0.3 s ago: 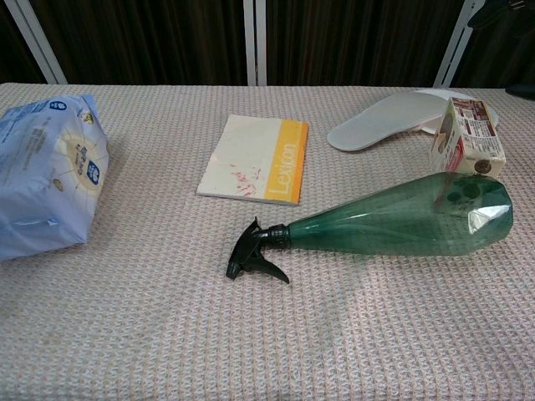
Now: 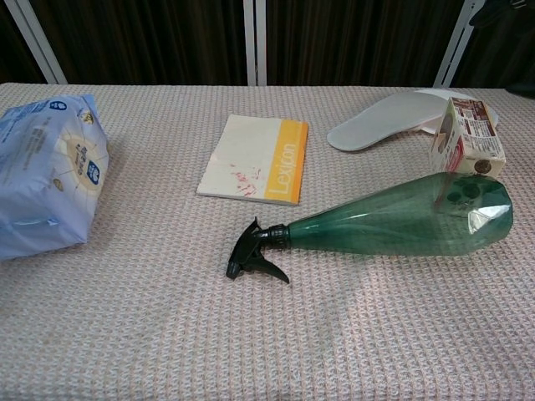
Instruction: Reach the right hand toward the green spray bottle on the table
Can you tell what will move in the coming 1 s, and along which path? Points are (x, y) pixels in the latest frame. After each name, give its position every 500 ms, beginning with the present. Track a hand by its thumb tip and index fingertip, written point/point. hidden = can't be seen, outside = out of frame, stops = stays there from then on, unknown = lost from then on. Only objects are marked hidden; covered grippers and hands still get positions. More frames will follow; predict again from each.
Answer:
robot hand: (507, 89)/(471, 23) (390, 151)/(340, 89) (220, 155)/(283, 163)

